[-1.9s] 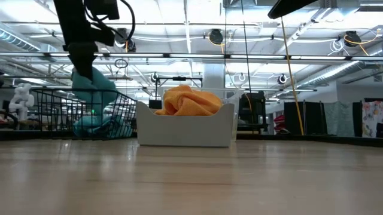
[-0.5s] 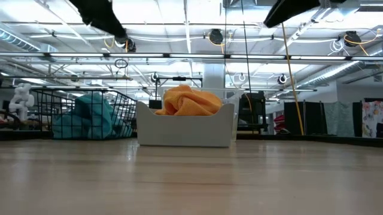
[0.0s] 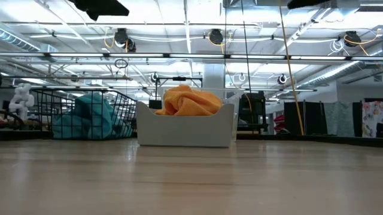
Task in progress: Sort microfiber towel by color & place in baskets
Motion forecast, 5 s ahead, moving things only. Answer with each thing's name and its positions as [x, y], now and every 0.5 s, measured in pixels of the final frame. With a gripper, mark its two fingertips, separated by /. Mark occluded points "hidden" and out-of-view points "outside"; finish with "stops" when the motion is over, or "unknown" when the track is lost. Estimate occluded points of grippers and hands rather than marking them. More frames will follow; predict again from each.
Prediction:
robot's left gripper: [128, 13]/[128, 13] [134, 18]/[133, 18] [125, 41]/[125, 41] [118, 60]/[118, 60] [112, 60]/[112, 60] [111, 59]/[111, 59] [108, 58]/[107, 58] [102, 50]/[102, 50] [98, 53]/[97, 53] [96, 53]/[96, 53] [94, 52]/[93, 52]
robot's right gripper: [288, 8]/[288, 8] [298, 6]/[298, 6] [292, 36]/[292, 36] [289, 53]/[289, 53] [290, 63]/[290, 63] [294, 67]/[294, 67] [299, 61]/[299, 61] [306, 52]/[306, 52] [309, 51]/[309, 51] [309, 51]/[309, 51] [308, 54]/[308, 54]

